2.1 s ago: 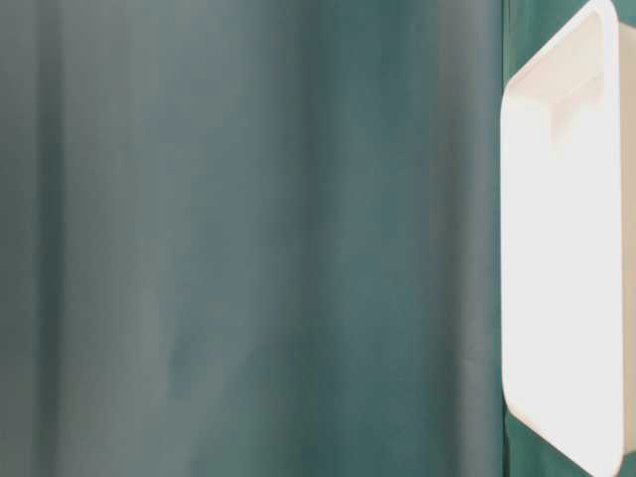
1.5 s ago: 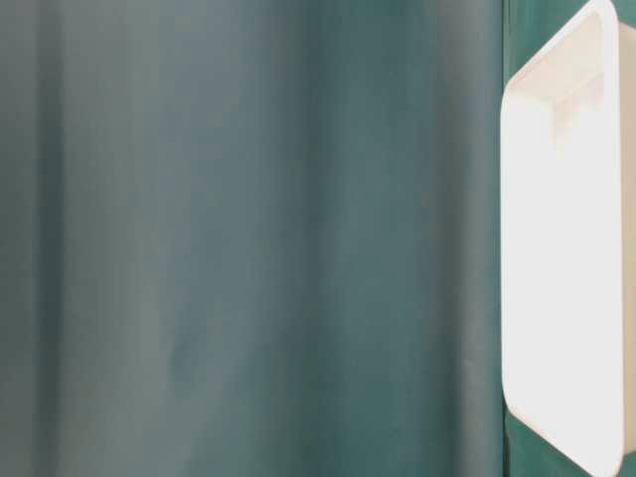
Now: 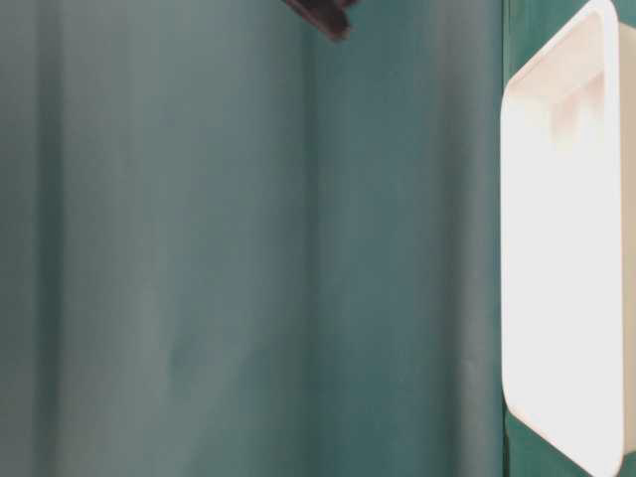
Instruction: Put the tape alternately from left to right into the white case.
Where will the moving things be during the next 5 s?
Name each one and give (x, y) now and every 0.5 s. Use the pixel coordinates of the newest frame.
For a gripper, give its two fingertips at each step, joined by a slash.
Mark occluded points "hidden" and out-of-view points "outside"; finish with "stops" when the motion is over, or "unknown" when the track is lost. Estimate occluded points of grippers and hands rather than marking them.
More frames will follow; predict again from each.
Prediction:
right gripper: (342, 36)/(354, 2) (427, 66)/(455, 33) (453, 72)/(484, 41) (483, 81)/(518, 51) (513, 90)/(553, 61) (538, 89)/(584, 57) (570, 56)/(617, 19) outside outside outside outside

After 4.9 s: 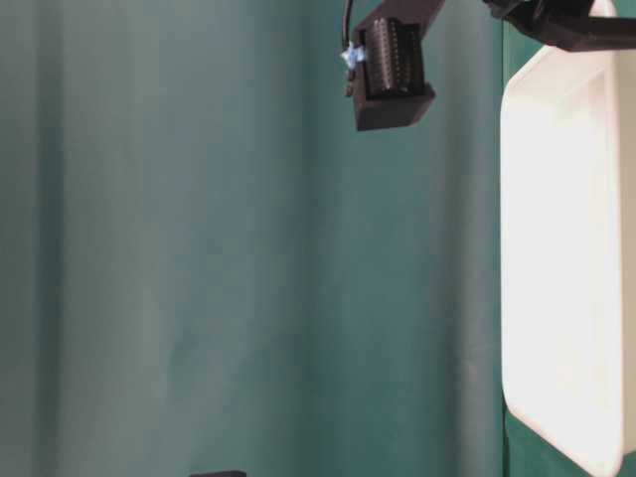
yellow tape roll: hidden hidden hidden (605, 54) (576, 86) (543, 123) (542, 136) (549, 138) (557, 141) (562, 142) (562, 142)
right gripper: outside outside outside (588, 62)/(606, 38) (549, 104)/(562, 92) (523, 129)/(534, 126) (527, 139)/(537, 138) (525, 142)/(535, 141) (523, 145)/(534, 143) (521, 149)/(533, 148) (504, 156)/(519, 155)

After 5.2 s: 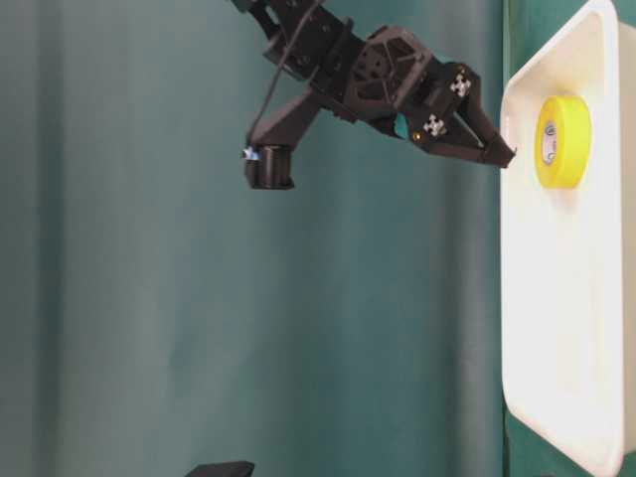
right gripper: (497, 159)/(513, 158) (491, 152)/(537, 147) (515, 148)/(574, 126) (548, 135)/(619, 100) (562, 127)/(634, 89) (565, 125)/(634, 87) stops

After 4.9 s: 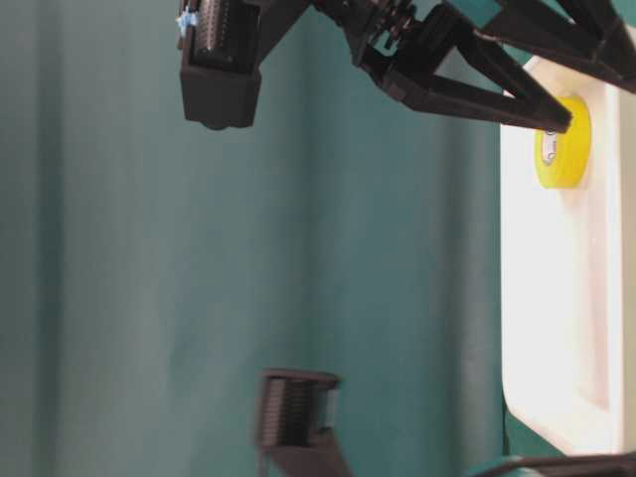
black tape roll: hidden (597, 430) (531, 393) (508, 368) (524, 357) (540, 345) (563, 346) stops
right gripper: (569, 122)/(634, 83) (568, 125)/(634, 86) (567, 126)/(634, 88) (565, 129)/(634, 91) (563, 132)/(634, 94) (561, 135)/(632, 97) (561, 135)/(632, 97) (561, 135)/(632, 97) (561, 135)/(632, 97) (561, 135)/(632, 97) (578, 157)/(633, 116)
left gripper: outside (578, 432)/(592, 439) (512, 394)/(523, 397) (489, 370)/(499, 372) (500, 358)/(510, 360) (510, 346)/(521, 348) (505, 358)/(518, 360) (523, 367)/(545, 368) (554, 394)/(590, 410) (602, 423)/(628, 458) (615, 430)/(634, 470)

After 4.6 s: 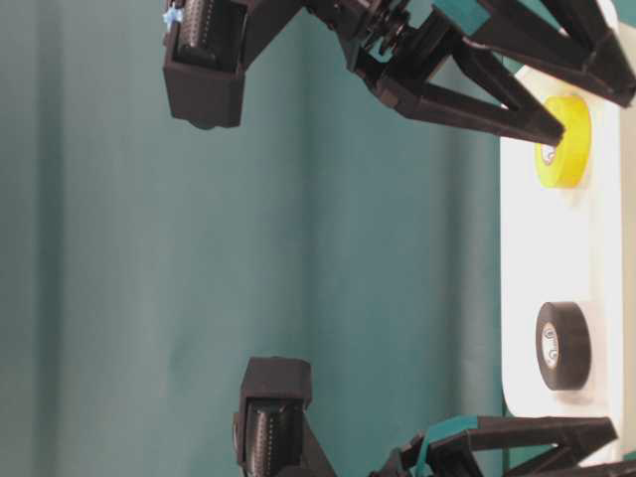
right gripper: (561, 135)/(632, 97) (582, 163)/(633, 121) (603, 191)/(634, 145) (620, 214)/(634, 164) outside outside outside outside outside outside outside
left gripper: (614, 429)/(634, 469) (616, 431)/(634, 471) (617, 432)/(634, 473) (619, 434)/(634, 474) (624, 441)/(634, 475) (628, 447)/(634, 475) (632, 452)/(634, 475) stops

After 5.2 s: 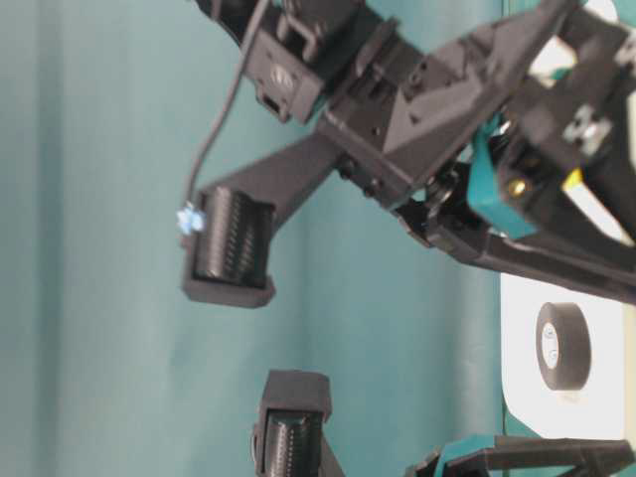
blue tape roll: hidden (613, 233) (562, 162) (561, 121) (566, 114) (584, 125) (593, 130) stops
right gripper: outside (600, 244)/(610, 236) (536, 169)/(549, 164) (535, 125)/(547, 121) (541, 120)/(554, 117) (528, 118)/(562, 115) (514, 119)/(557, 116) (503, 133)/(548, 125) (517, 142)/(570, 121) (542, 129)/(598, 102) (570, 112)/(624, 81)
left gripper: (632, 452)/(634, 475) (632, 452)/(634, 475) (632, 452)/(634, 475) (632, 452)/(634, 475) (632, 452)/(634, 475) (632, 452)/(634, 475) (632, 452)/(634, 475) (632, 452)/(634, 475) (632, 452)/(634, 475) (628, 428)/(634, 456) (623, 397)/(634, 429)

